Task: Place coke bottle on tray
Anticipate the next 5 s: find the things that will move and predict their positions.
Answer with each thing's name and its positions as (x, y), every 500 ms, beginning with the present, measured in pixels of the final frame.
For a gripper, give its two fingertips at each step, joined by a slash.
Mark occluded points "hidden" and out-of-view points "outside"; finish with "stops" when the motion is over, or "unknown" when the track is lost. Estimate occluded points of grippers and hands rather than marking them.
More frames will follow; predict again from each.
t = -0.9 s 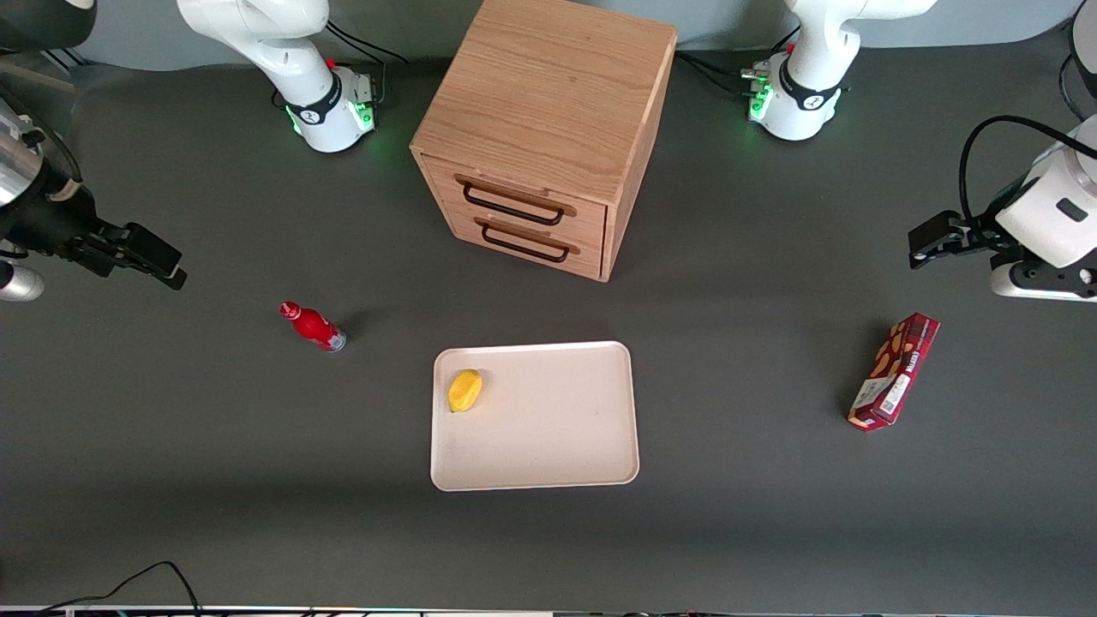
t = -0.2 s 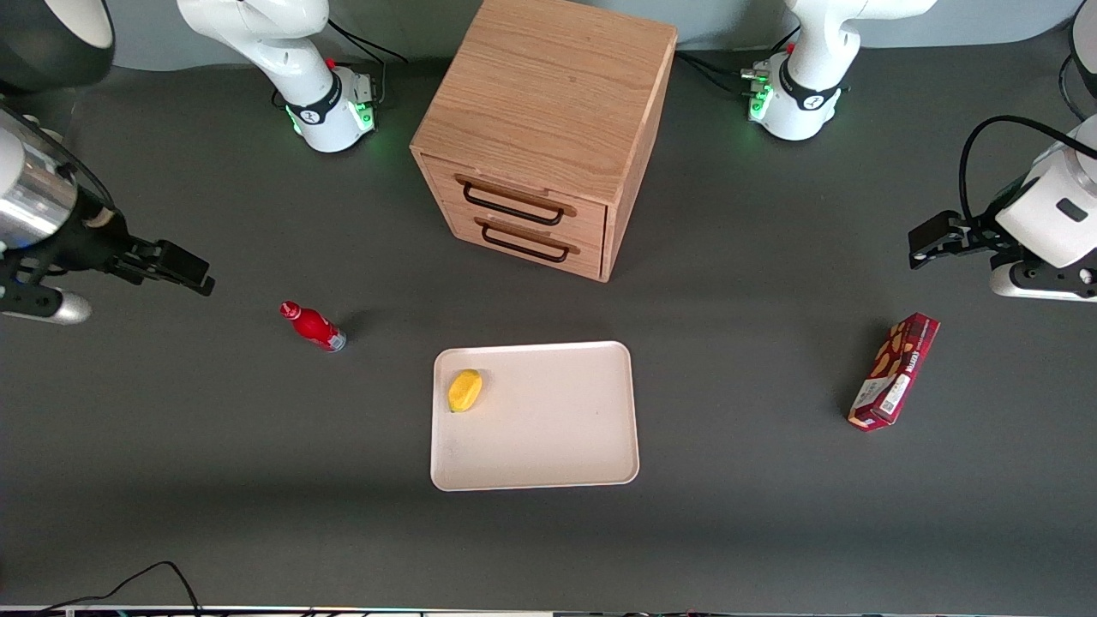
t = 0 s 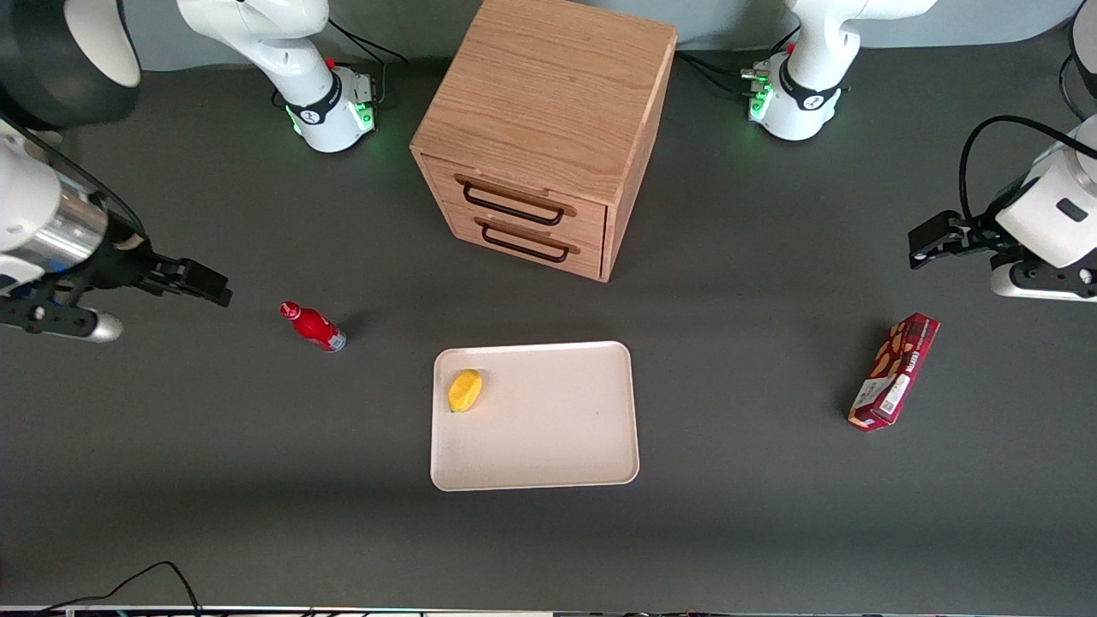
red coke bottle: (315, 327) (315, 327) (315, 327) (315, 327) (304, 336) (325, 345) (400, 409) (446, 439) (456, 442) stops
gripper: (167, 290)/(227, 300) (245, 321)/(296, 328) (268, 315)/(313, 322) (280, 315)/(306, 319) (288, 318)/(304, 320) (280, 316)/(300, 317) (374, 392)/(393, 395) (422, 429)/(439, 431) (429, 427)/(445, 430) (406, 435)/(447, 443) (264, 368)/(325, 381)

